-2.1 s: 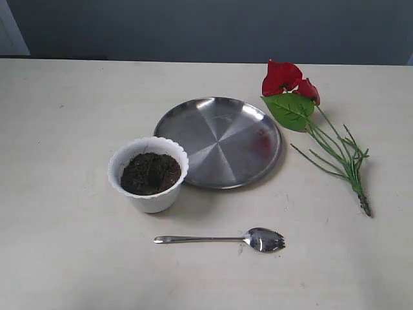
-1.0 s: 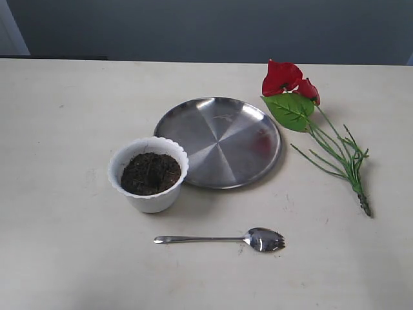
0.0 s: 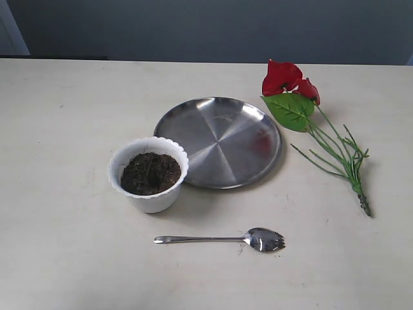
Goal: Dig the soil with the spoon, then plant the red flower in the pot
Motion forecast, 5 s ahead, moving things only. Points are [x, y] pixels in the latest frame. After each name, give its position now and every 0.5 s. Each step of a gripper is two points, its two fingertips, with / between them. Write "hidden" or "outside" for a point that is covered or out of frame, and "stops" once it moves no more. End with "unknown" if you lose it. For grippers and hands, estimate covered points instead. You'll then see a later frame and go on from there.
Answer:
metal spoon: [220, 240] [220, 240] [220, 240] [220, 240] [220, 240] [220, 240] [220, 240] [220, 240] [219, 240] [206, 243] [207, 247]
robot's right gripper: outside [398, 20]/[398, 20] outside [319, 60]/[319, 60] [206, 252]/[203, 223] [191, 274]/[188, 246] [192, 256]/[193, 231] [193, 248]/[193, 247] [190, 266]/[191, 243] [174, 264]/[177, 244] [181, 261]/[182, 256]

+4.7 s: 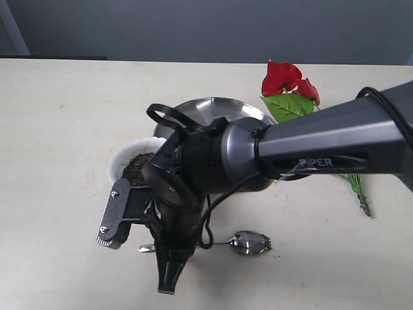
metal spoon: [206, 245] [208, 249] [215, 255] [205, 236] [150, 146] [121, 118] [116, 126] [125, 131] [133, 134] [130, 123] [132, 131]
robot's right gripper: [179, 266]/[181, 252] [181, 260]/[182, 255] [183, 257]/[184, 252] [173, 235]/[174, 230] [105, 130]/[108, 124] [88, 90]/[92, 85] [92, 105]/[96, 101] [98, 109]/[102, 106] [113, 110]/[117, 107] [112, 100]/[116, 97] [114, 109]/[118, 106]

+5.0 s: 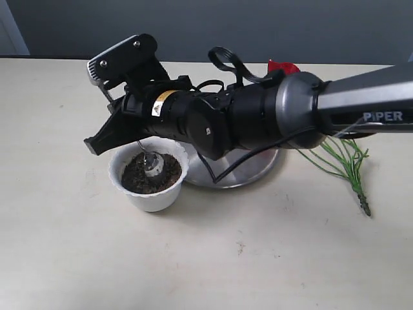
metal spoon: [132, 131] [128, 123] [126, 116] [126, 119] [125, 107] [195, 94] [232, 102] [227, 127] [225, 142] [220, 145] [218, 147]
robot's right gripper: [114, 109]/[118, 106] [106, 82]/[111, 80] [110, 105]/[114, 102] [106, 85]/[110, 82] [109, 104]/[113, 101] [201, 35]/[205, 33] [211, 86]/[213, 83] [207, 131]/[209, 128] [200, 136]/[202, 133] [198, 138]/[201, 132] [194, 122]/[205, 105]

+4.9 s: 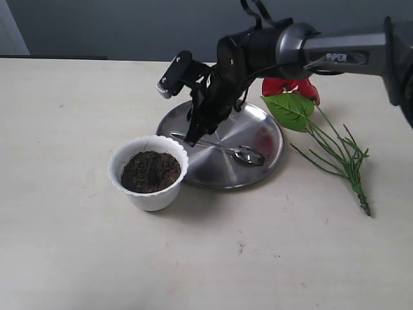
red flower with green stems: [315, 129] [315, 129] [315, 129] [315, 129] [315, 129] [315, 129] [312, 130] [305, 51] [243, 20] [172, 42] [147, 71]
robot's right gripper: [195, 132]/[205, 115] [235, 84]/[250, 66] [271, 68]/[293, 46] [303, 99]/[335, 82] [306, 123]/[335, 110] [299, 139]/[325, 126] [308, 134]/[311, 133] [311, 52]/[315, 51] outside outside [128, 47]/[132, 44]

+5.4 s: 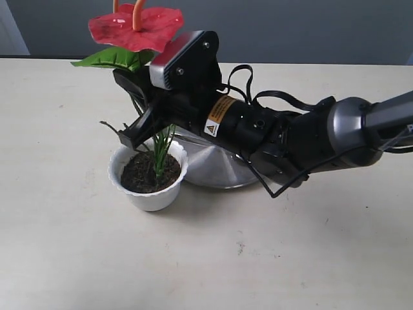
robot's right gripper: [118, 78]/[122, 75] [118, 89]/[122, 86] [114, 97]/[117, 94] [118, 98]/[121, 95] [136, 145]/[150, 132] [143, 145]/[164, 126] [151, 152]/[172, 132] [180, 141]/[198, 125] [222, 190]/[238, 177] [239, 200]/[257, 190] [360, 70]/[379, 69]

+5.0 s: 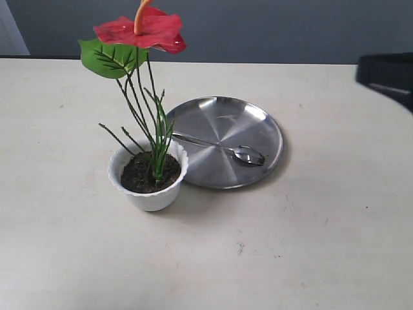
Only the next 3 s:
robot's right gripper: [360, 70]/[379, 69] outside outside outside stops

